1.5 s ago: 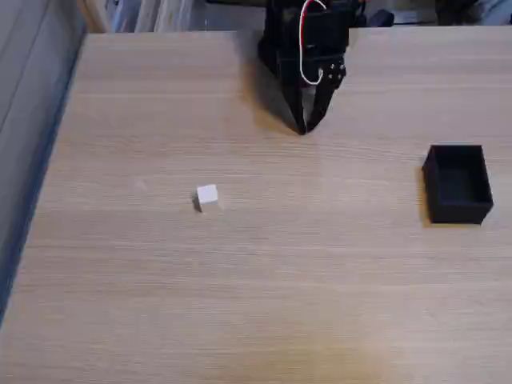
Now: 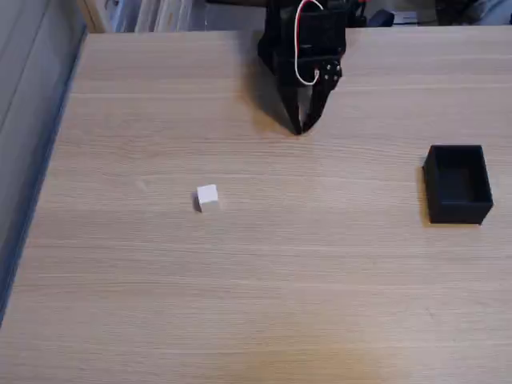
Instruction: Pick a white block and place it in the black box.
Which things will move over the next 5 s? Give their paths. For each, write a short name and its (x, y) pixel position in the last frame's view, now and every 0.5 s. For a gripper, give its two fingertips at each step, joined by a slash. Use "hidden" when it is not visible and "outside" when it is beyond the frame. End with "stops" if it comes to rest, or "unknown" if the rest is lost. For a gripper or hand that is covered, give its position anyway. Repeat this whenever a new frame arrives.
white block: (208, 198) (208, 198) (208, 198) (208, 198) (208, 198) (208, 198) (208, 198) (209, 199) (211, 197) (221, 182) (231, 166)
gripper: (302, 132)/(302, 132) (301, 129)/(302, 129) (269, 129)/(301, 130) (228, 142)/(267, 147) (195, 166)/(236, 168) (179, 182)/(220, 182) (190, 201)/(232, 199) (188, 210)/(230, 208) (193, 199)/(226, 197) (196, 202)/(215, 201) (197, 185)/(210, 183)

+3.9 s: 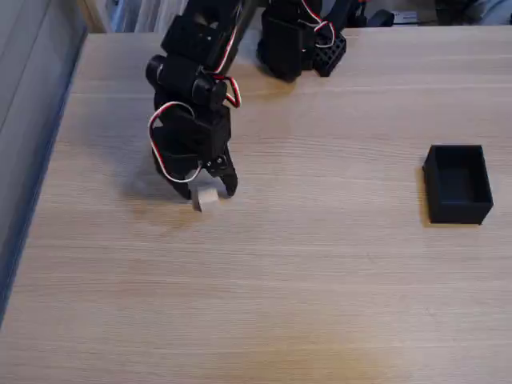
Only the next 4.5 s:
white block: (209, 200) (219, 185) (229, 169) (267, 160) (348, 160) (428, 159) (468, 165) (453, 176) (448, 178) (448, 178)
gripper: (190, 201)/(227, 199) (197, 201)/(218, 199) (196, 198)/(210, 197) (293, 150)/(307, 147) (433, 137)/(446, 131) (477, 154)/(489, 147) (460, 169)/(474, 162) (440, 166)/(447, 163) (324, 129)/(324, 129) (300, 136)/(300, 136)

